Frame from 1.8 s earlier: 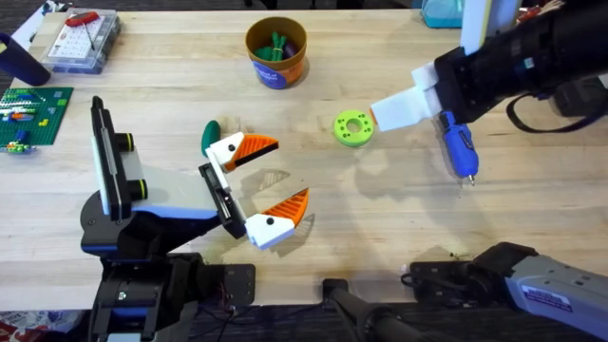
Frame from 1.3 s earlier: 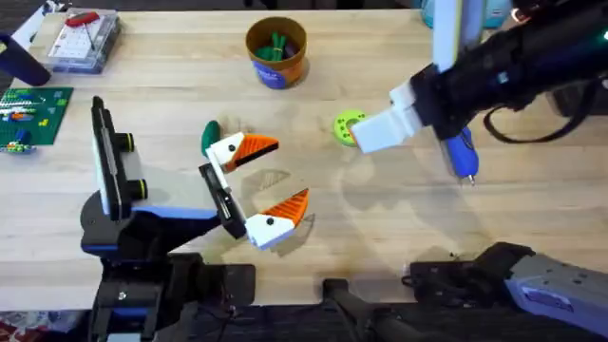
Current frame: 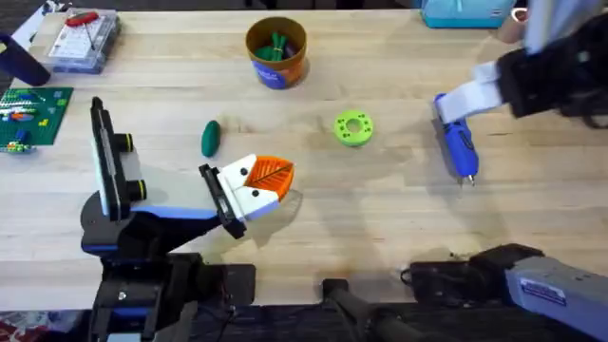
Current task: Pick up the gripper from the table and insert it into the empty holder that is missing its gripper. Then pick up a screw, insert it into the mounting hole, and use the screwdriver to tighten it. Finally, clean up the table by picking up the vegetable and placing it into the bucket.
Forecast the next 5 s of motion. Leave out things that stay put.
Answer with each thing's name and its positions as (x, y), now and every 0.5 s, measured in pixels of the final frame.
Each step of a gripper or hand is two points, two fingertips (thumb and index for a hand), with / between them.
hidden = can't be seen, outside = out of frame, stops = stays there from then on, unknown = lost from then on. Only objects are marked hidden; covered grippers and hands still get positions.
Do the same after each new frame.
blue electric screwdriver: (457, 137) (457, 137) (457, 137) (457, 137) (454, 135) (459, 115) (470, 87) hidden hidden (254, 11) (242, 15)
right gripper: (438, 106)/(447, 107) (457, 104)/(468, 100) (438, 120)/(470, 114) (419, 136)/(471, 127) (425, 130)/(464, 126) (440, 103)/(466, 102) (451, 72)/(478, 72) outside outside outside outside

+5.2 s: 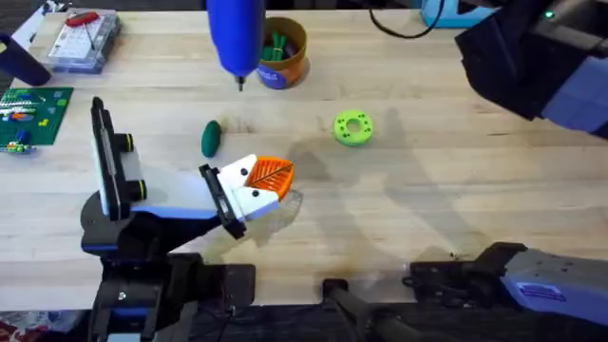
blue electric screwdriver: (235, 17) (240, 27) (224, 39) (208, 51) (195, 62) (198, 69) (197, 75) (195, 81) (196, 83) (195, 86) (195, 88)
right gripper: outside outside outside outside (172, 68)/(187, 22) (179, 87)/(193, 35) (181, 94)/(193, 43) (181, 100)/(193, 48) (181, 102)/(194, 51) (181, 105)/(192, 54) (181, 107)/(192, 56)

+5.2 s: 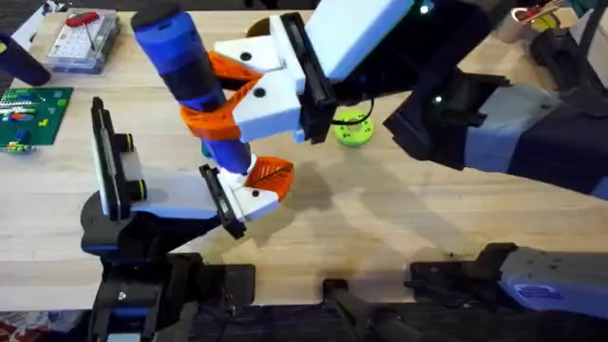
blue electric screwdriver: (195, 89) (195, 91) (197, 94) (197, 95) (197, 95) (196, 93) (195, 90) (195, 90) (194, 72) (192, 43) (208, 28)
right gripper: (181, 108)/(192, 57) (181, 111)/(192, 60) (184, 117)/(194, 65) (184, 118)/(194, 65) (184, 118)/(194, 66) (183, 114)/(193, 63) (182, 110)/(192, 60) (181, 109)/(192, 59) (173, 83)/(187, 37) (162, 48)/(181, 8) outside

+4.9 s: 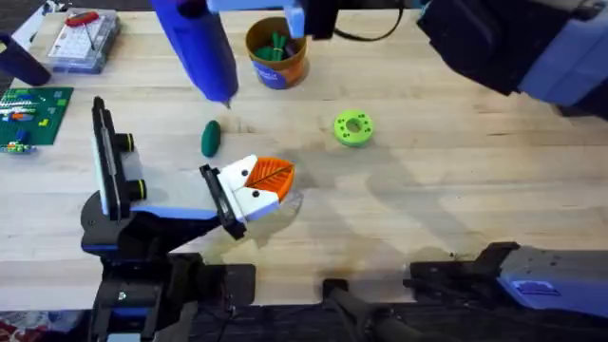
blue electric screwdriver: (190, 24) (278, 46) (366, 68) (454, 90) (451, 108) (448, 104) stops
left gripper: (293, 163)/(295, 166) (293, 163)/(295, 166) (293, 163)/(295, 166) (293, 163)/(295, 166) (282, 153)/(288, 158) (246, 122)/(273, 136) (221, 109)/(262, 122) (211, 95)/(226, 92) (214, 108)/(228, 105) (217, 111)/(230, 108) (214, 113)/(229, 110)
right gripper: outside outside outside (426, 96)/(443, 78) (426, 118)/(442, 97) (421, 109)/(443, 83) (433, 63)/(447, 57) (478, 105)/(488, 103) (465, 127)/(476, 126) (460, 133)/(470, 133) (458, 132)/(469, 133)

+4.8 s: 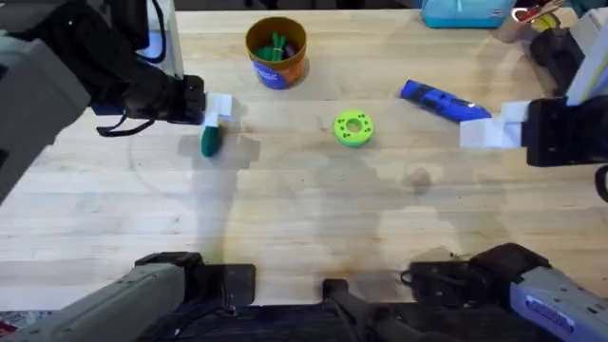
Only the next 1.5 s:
blue electric screwdriver: (447, 103) (447, 103) (447, 104) (421, 127)
left gripper: (217, 111)/(230, 108) (210, 115)/(228, 113) (186, 114)/(220, 109) (166, 107)/(217, 107)
right gripper: (460, 133)/(470, 133) (454, 131)/(466, 132) (449, 128)/(478, 127) (447, 119)/(500, 119)
human hand: outside outside (427, 108)/(456, 88) (406, 133)/(432, 119)

